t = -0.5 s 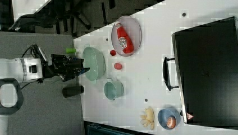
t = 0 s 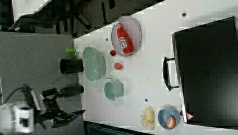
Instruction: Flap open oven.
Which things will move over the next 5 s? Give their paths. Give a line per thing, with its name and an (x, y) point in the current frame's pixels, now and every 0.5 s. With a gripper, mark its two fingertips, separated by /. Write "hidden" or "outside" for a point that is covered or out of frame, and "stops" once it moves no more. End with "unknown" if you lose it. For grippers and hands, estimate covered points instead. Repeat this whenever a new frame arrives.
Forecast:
oven door with black handle: (177, 73) (177, 73) (177, 73) (177, 73) (177, 73) (177, 73) (177, 73) (177, 73) (174, 73) (172, 73) (169, 72)
robot gripper: (85, 111)/(76, 92) (97, 102)/(90, 89) (108, 94)/(103, 85) (120, 85)/(117, 82) (137, 83)/(135, 81) (155, 80)/(152, 79) (173, 77)/(170, 78) (175, 76)/(173, 77) (171, 75)/(169, 76) (166, 76)/(165, 76) (162, 76)/(161, 76)

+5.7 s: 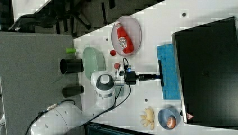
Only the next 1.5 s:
robot gripper: (161, 77)/(160, 77) (149, 73)/(147, 72) (130, 73)/(128, 71) (95, 82)/(92, 79)

